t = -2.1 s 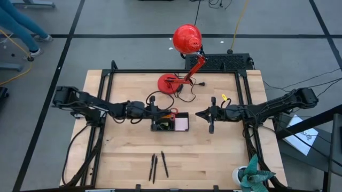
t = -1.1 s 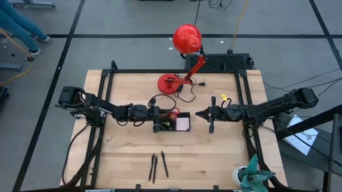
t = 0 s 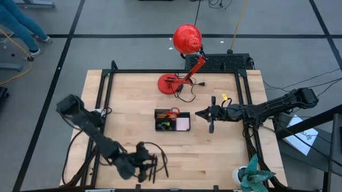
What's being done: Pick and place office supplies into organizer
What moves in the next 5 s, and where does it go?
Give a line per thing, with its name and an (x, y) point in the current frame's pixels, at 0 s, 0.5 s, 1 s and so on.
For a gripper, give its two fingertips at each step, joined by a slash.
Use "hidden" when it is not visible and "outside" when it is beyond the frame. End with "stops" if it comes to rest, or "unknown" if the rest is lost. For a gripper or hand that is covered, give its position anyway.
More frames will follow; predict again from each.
black pen: (151, 167) hidden hidden hidden hidden hidden hidden hidden hidden hidden (171, 114)
robot's left gripper: (157, 159)/(158, 165) (156, 164)/(158, 168) (151, 159)/(154, 163) (151, 160)/(154, 164) (144, 159)/(147, 163) (142, 156)/(144, 160) (144, 153)/(148, 157) (146, 152)/(148, 154) (154, 150)/(155, 152) (164, 126)/(164, 127) (175, 113)/(175, 114)

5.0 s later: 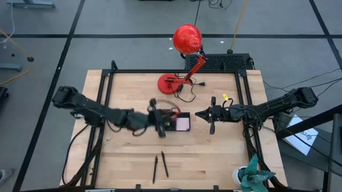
robot's left gripper: (175, 115)/(175, 115) (170, 110)/(170, 110) (169, 112)/(169, 113) (160, 141)/(160, 142) (174, 179)/(174, 179) (161, 173)/(161, 173) (156, 163)/(158, 165) (155, 159)/(160, 164) (154, 160)/(158, 165) (154, 162)/(155, 163) (157, 160)/(158, 161)

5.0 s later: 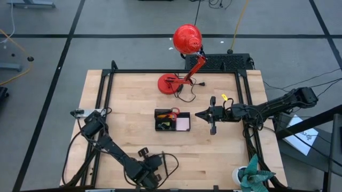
black pen: hidden (160, 148) (163, 124) (164, 114) (166, 112) (167, 110) (168, 110) (167, 112) (167, 113) stops
robot's left gripper: (158, 160)/(158, 161) (163, 145)/(164, 147) (157, 121)/(159, 122) (180, 126)/(180, 127) (190, 116)/(190, 118) (175, 109)/(175, 110) (167, 110)/(167, 112) (169, 110)/(169, 111) (170, 111)/(170, 112) (170, 108)/(170, 114) (157, 124)/(156, 129)

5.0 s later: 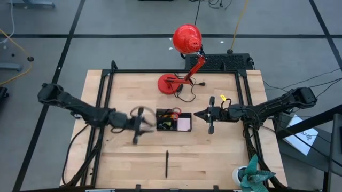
robot's left gripper: (157, 124)/(156, 129) (145, 140)/(145, 140) (148, 129)/(148, 129) (148, 122)/(148, 122) (148, 123)/(148, 124) (148, 121)/(148, 122) (148, 121)/(148, 123) (148, 121)/(148, 123) (147, 136)/(146, 137) (151, 150)/(150, 151) (159, 157)/(157, 159)
robot's right gripper: (194, 114)/(194, 113) (194, 131)/(194, 131) (186, 153)/(186, 153) (170, 155)/(170, 151) (161, 159)/(164, 154) (168, 157)/(171, 154) (164, 158)/(168, 156) (166, 156)/(170, 154) (163, 156)/(165, 152) (166, 153)/(166, 153) (177, 164)/(177, 164)

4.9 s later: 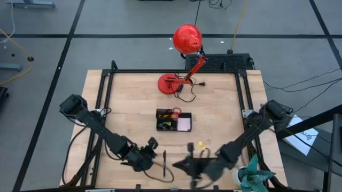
robot's left gripper: (157, 155)/(156, 157) (161, 159)/(158, 162) (163, 157)/(161, 160) (161, 158)/(159, 161) (165, 159)/(162, 160) (168, 152)/(160, 153) (167, 154)/(159, 153) (168, 155)/(159, 154) (168, 158)/(159, 158) (167, 158)/(158, 159) (164, 157)/(162, 157)
robot's right gripper: (172, 163)/(172, 163) (194, 141)/(194, 141) (209, 128)/(209, 128) (217, 122)/(217, 122) (217, 122)/(217, 122) (216, 123)/(216, 123) (216, 123)/(216, 123) stops

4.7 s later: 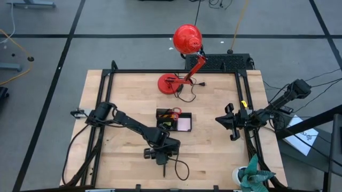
black pen: (165, 164) hidden hidden hidden hidden (156, 106) (157, 107) (160, 109) stops
robot's left gripper: (167, 157)/(160, 157) (164, 156)/(163, 156) (166, 145)/(165, 145) (161, 127)/(160, 128) (162, 111)/(161, 111) (156, 104)/(155, 104) (154, 99)/(153, 99) (161, 104)/(160, 104) (162, 106)/(161, 106) (164, 105)/(159, 105) (167, 107)/(158, 106)

